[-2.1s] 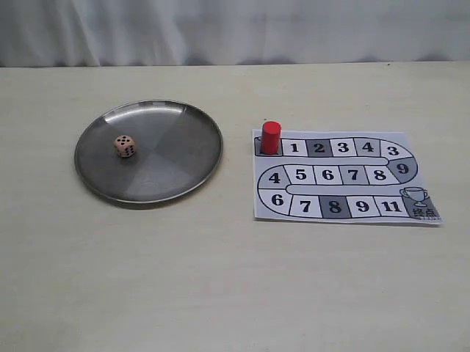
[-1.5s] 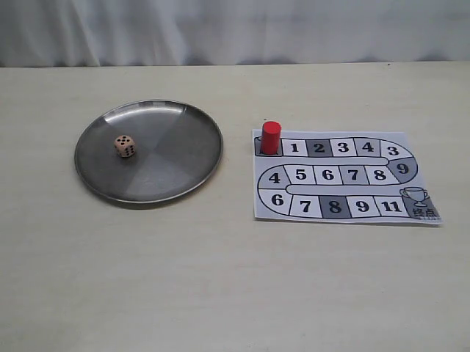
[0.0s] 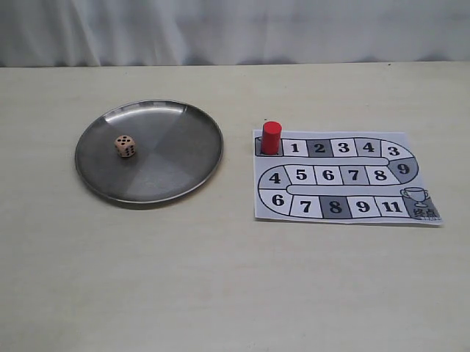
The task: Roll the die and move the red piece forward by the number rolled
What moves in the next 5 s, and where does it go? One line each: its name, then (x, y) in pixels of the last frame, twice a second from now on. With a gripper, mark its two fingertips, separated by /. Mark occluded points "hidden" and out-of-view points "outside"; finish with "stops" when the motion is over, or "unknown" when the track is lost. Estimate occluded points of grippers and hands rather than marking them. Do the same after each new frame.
wooden die: (125, 146) (125, 146) (125, 146) (125, 146) (125, 146) hidden hidden hidden (332, 143) (351, 177) (369, 207)
robot's right gripper: outside (462, 124)/(466, 124) (259, 118)/(262, 117) (129, 147)/(140, 143) (107, 147)/(143, 129) (117, 148)/(134, 139) (183, 54)/(203, 48) (300, 92)/(320, 90) (316, 135)/(335, 132) (306, 133)/(349, 129) (311, 132)/(345, 127)

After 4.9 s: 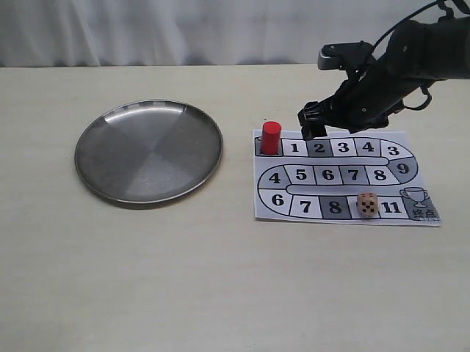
wooden die: (367, 205) (378, 219) stops
robot's right gripper: (306, 134)/(349, 128) (379, 61)/(383, 61) (432, 94)/(435, 94) (424, 239)/(427, 239) (401, 244)/(404, 244) (392, 240)/(395, 239) (392, 246)/(395, 246) (394, 176)/(397, 176) (292, 119)/(328, 111) (250, 112)/(286, 101) (252, 135)/(283, 125)

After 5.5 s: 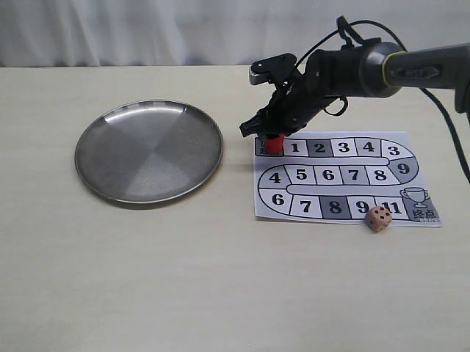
red cylinder piece: (275, 138) (297, 73) (300, 117) (301, 129) (324, 86) (324, 126) (330, 108) (339, 70) (355, 113) (345, 140) (360, 129)
robot's right gripper: (260, 134)/(277, 128) (281, 65)/(302, 59) (284, 121)/(302, 116) (284, 140)/(302, 135) (311, 56)/(333, 48) (312, 136)/(331, 132) (307, 135)/(326, 131) (322, 63)/(344, 60) (340, 105)/(361, 102) (330, 136)/(350, 134) (337, 114)/(357, 112)

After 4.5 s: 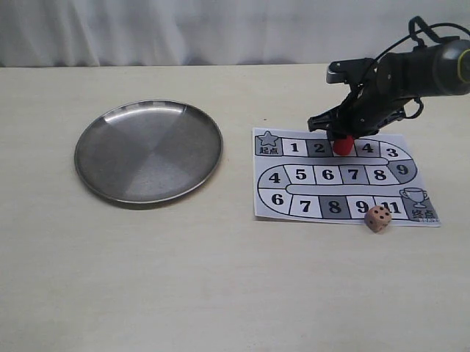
red cylinder piece: (345, 140) (360, 129) (374, 117) (376, 125) (374, 138) (371, 139) stops
robot's right gripper: (330, 136)/(350, 134) (337, 114)/(357, 112) (368, 86)/(390, 85) (355, 137)/(375, 136) (360, 136)/(380, 136) (364, 102)/(401, 102) outside outside outside outside outside

